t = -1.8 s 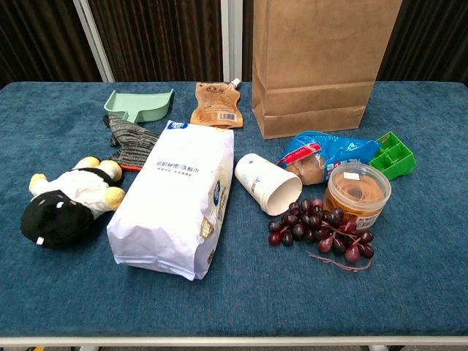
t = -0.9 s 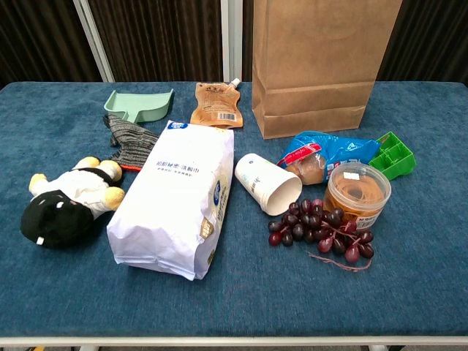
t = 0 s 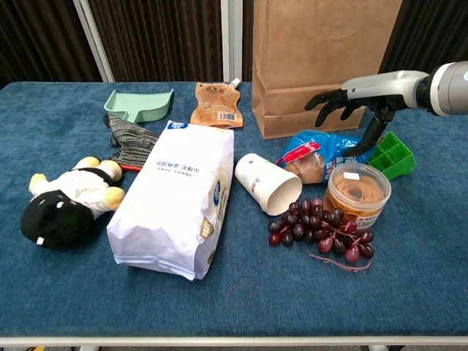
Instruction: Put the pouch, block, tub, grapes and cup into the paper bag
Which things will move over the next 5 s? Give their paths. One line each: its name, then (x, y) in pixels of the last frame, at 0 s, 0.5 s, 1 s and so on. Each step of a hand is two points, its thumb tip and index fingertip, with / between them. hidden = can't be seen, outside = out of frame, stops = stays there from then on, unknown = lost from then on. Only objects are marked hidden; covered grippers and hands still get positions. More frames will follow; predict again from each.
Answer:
blue snack pouch: (324, 156) (317, 156) (307, 132) hidden hidden hidden hidden hidden hidden hidden hidden
green plastic block: (389, 156) (389, 156) (389, 156) (389, 156) (389, 156) (389, 156) (389, 156) (389, 156) (389, 156) (389, 156) (388, 141)
five-fingered robot hand: (341, 154)/(306, 108) (327, 162)/(291, 123) (317, 135)/(294, 105) outside outside outside outside outside outside (434, 167)/(395, 103) (415, 155)/(383, 106)

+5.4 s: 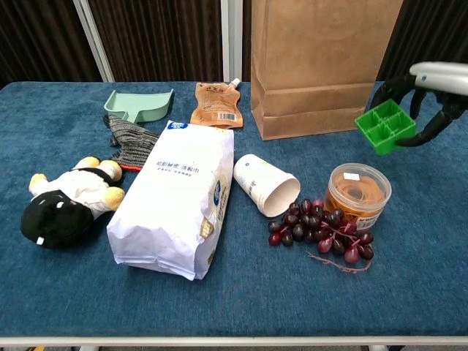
clear tub with orange contents: (357, 196) (357, 196) (357, 196) (357, 196) (357, 196) (357, 196) (356, 195) (356, 169) (358, 132) hidden hidden
five-fingered robot hand: (396, 143)/(371, 108) outside outside outside outside outside (409, 206)/(349, 132) (368, 196)/(318, 136) (369, 159)/(328, 109) outside outside

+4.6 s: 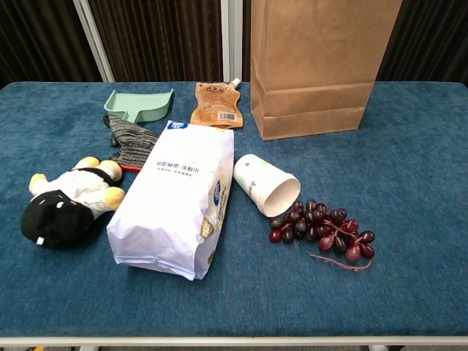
bunch of dark red grapes: (322, 230) (322, 230) (322, 230) (322, 230) (322, 230) (321, 231) (320, 223) (351, 136) hidden hidden hidden
white paper cup: (267, 185) (267, 185) (267, 185) (267, 185) (267, 185) (265, 184) (261, 172) (268, 155) (270, 155) (258, 156) (257, 156)
five-fingered robot hand: outside outside outside outside outside (373, 235)/(301, 155) (347, 247)/(291, 187) (372, 154)/(335, 116) outside outside outside

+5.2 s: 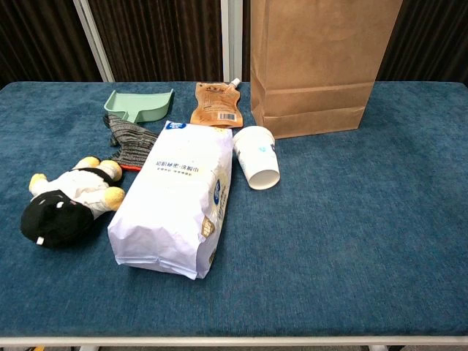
white paper cup: (257, 156) (257, 156) (257, 156) (257, 156) (257, 156) (261, 137) (281, 58) hidden hidden hidden hidden
five-fingered robot hand: outside outside outside (367, 175)/(311, 95) (280, 178)/(244, 113) (270, 160)/(239, 101) (295, 90)/(254, 16) outside outside outside outside

